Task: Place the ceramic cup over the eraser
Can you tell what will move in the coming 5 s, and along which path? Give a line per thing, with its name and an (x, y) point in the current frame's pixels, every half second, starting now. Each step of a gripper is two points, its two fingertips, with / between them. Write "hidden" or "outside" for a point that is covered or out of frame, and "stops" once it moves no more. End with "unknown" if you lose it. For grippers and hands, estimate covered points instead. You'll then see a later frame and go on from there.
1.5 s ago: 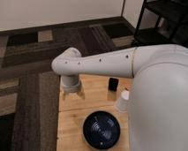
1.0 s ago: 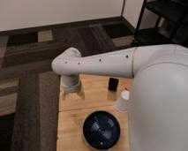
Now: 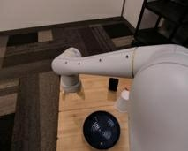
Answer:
robot's right gripper: (66, 99)/(84, 97) (66, 99)/(84, 97) (66, 99)/(84, 97) (66, 99)/(84, 97) (66, 99)/(84, 97) (66, 99)/(84, 97) (68, 98)/(86, 97) (76, 95)/(94, 95) (89, 93)/(108, 93) (104, 93)/(123, 92) (114, 93)/(133, 90)

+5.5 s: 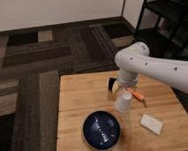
white cup: (123, 102) (123, 102) (123, 102) (123, 102) (123, 102) (123, 101) (122, 100) (116, 90) (112, 79) (112, 75) (114, 74)
robot's right gripper: (115, 93)/(133, 89) (114, 95)/(132, 91) (117, 97)/(134, 94) (116, 97)/(134, 93) (118, 96)/(135, 93) (124, 95)/(127, 94) (121, 91)/(123, 91) (113, 81)/(114, 81) (109, 69)/(111, 69) (110, 67)/(112, 67) (114, 66)/(116, 66)

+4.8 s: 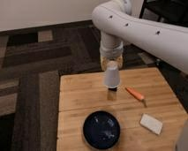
white cup: (112, 75) (117, 73) (116, 73) (116, 74) (117, 76) (117, 79) (116, 81) (114, 83) (112, 84) (113, 85) (113, 86)
robot's right gripper: (111, 67)/(112, 67) (116, 65)/(117, 65) (115, 65)/(116, 65) (117, 68)/(119, 68) (117, 69)/(118, 69) (116, 72)/(118, 71) (117, 74)/(118, 74) (114, 74)/(115, 74) (111, 77)/(112, 76) (112, 78)/(113, 78) (111, 79)/(112, 79)

